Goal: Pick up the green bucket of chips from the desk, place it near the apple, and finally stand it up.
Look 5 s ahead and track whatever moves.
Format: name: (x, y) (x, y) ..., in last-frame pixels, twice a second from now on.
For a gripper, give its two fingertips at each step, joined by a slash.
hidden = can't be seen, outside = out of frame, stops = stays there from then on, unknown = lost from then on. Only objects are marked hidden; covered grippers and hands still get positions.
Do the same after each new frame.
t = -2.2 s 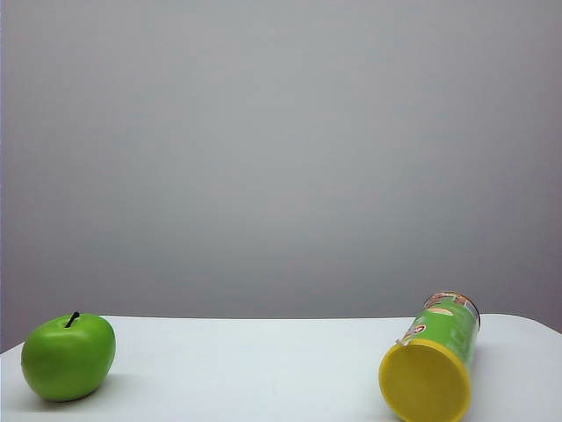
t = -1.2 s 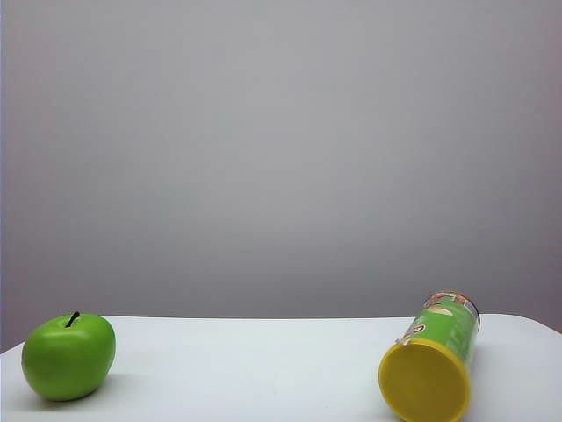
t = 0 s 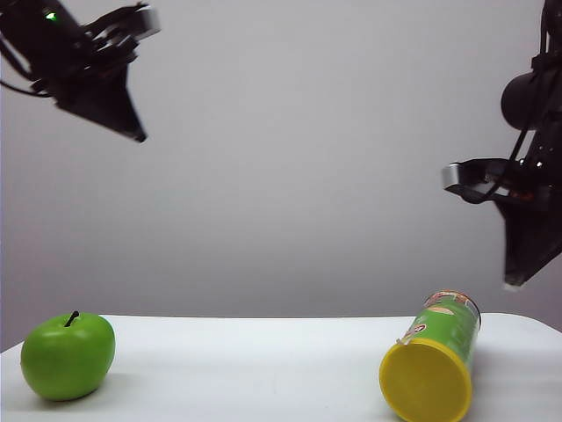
green chips can with yellow lid: (432, 356) (432, 356) (432, 356) (433, 356) (438, 357) (437, 354) (423, 349) (405, 335) (342, 224) (284, 119) (258, 127)
robot's left gripper: (143, 140)/(143, 140) (158, 125)/(158, 125) (161, 120)/(161, 120) (160, 120)/(160, 120) (158, 124)/(158, 124) (157, 126)/(157, 126) (154, 132)/(154, 132) (151, 138)/(151, 138) (151, 138)/(151, 138) (102, 71)/(102, 71) (59, 16)/(59, 16)
robot's right gripper: (506, 281)/(509, 281) (485, 262)/(456, 230) (459, 231)/(421, 195) (485, 276)/(413, 253) (502, 348)/(422, 325) (480, 360)/(400, 332) (438, 395)/(367, 361) (386, 369)/(350, 341) (289, 207)/(290, 192) (242, 78)/(254, 92) (221, 51)/(232, 69)

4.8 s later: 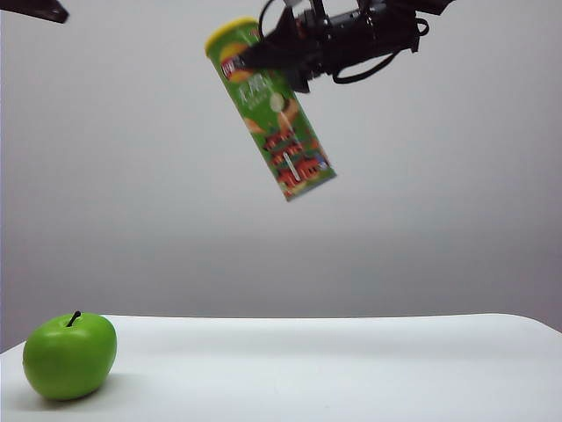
green chips can with yellow lid: (270, 109) (242, 153) (227, 177) (183, 223) (188, 241) (183, 266) (185, 275) (186, 277) (175, 279) (174, 282) (181, 285)
robot's left gripper: (63, 19)/(63, 19) (59, 7)/(59, 7) (59, 5)/(59, 5) (43, 34)/(43, 34) outside outside outside outside outside outside outside
robot's right gripper: (230, 59)/(240, 75) (205, 102)/(220, 119) (204, 123)/(224, 143) (155, 155)/(185, 167) (158, 170)/(192, 180) (154, 206)/(191, 214) (163, 214)/(202, 222) (164, 219)/(202, 227) (143, 220)/(183, 227) (130, 249)/(196, 256) (138, 234)/(203, 234)

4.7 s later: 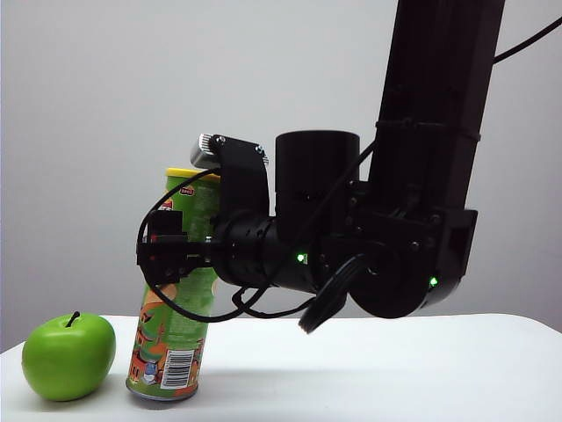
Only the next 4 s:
robot's right gripper: (139, 242)/(204, 244) (139, 235)/(202, 234) (137, 242)/(199, 232) (157, 251)/(225, 248) (279, 104)/(289, 109) outside outside outside outside

